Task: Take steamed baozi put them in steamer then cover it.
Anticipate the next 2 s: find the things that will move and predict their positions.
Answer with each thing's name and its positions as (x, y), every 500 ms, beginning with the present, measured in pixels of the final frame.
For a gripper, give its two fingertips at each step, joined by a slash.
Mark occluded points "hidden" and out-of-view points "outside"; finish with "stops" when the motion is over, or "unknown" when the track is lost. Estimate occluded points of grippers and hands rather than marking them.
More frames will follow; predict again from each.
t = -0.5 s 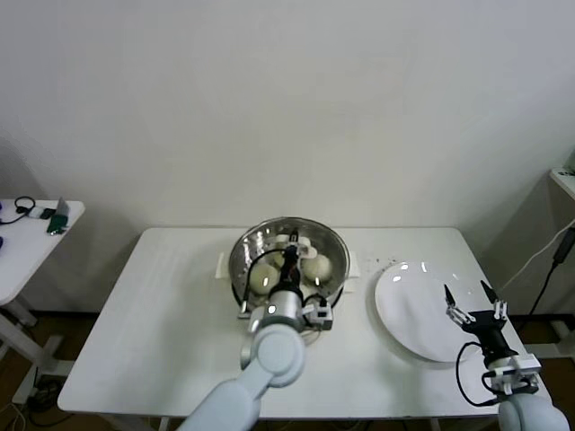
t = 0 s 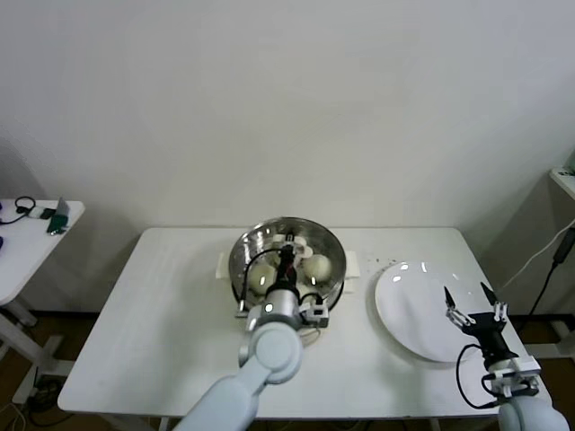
robot's left gripper: (290, 232)/(290, 234) (289, 233)/(290, 235) (289, 233)/(289, 240) (279, 227)/(283, 250) (253, 233)/(264, 261)

